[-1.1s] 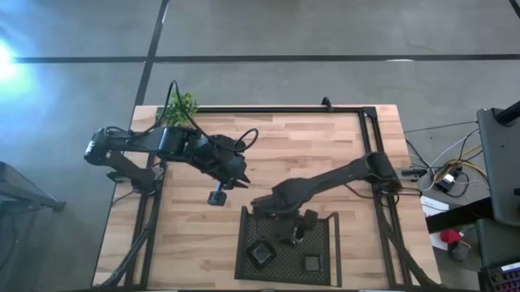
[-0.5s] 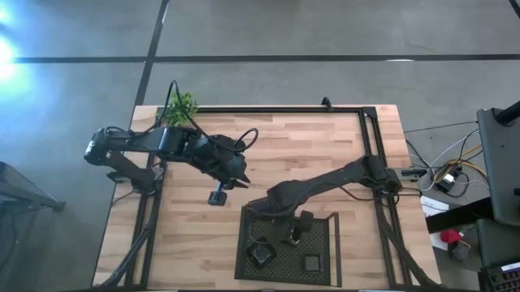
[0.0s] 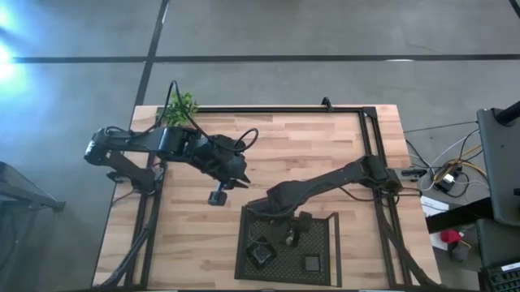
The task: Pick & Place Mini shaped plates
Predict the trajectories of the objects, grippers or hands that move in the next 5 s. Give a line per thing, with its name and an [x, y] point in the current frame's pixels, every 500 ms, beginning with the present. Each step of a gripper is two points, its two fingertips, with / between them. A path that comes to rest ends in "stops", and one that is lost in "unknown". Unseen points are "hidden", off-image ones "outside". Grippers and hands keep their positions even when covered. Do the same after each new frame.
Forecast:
robot's left gripper: [249, 183]/[248, 187] [249, 183]/[248, 187] [237, 172]/[235, 176] [217, 166]/[217, 166] [195, 165]/[195, 165] [181, 159]/[181, 159] [165, 155]/[165, 155] [157, 155]/[157, 155] [156, 156]/[156, 156] [154, 155]/[154, 155] [150, 149]/[150, 149]
robot's right gripper: [281, 228]/[279, 227] [285, 226]/[281, 225] [287, 215]/[287, 215] [305, 196]/[305, 196] [323, 194]/[323, 194] [342, 188]/[342, 188] [352, 183]/[352, 183] [358, 181]/[358, 181] [369, 178]/[368, 178] [385, 172]/[385, 172] [392, 171]/[392, 171]

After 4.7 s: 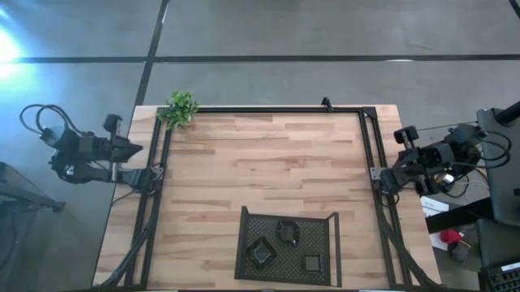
robot's left gripper: [152, 150]/[152, 150] [155, 151]/[155, 151] [183, 164]/[183, 164] [201, 175]/[201, 175] [206, 178]/[206, 178] stops
robot's right gripper: [390, 171]/[390, 171] [387, 173]/[387, 173] [362, 183]/[362, 183] [338, 186]/[338, 186] [332, 189]/[332, 189] stops

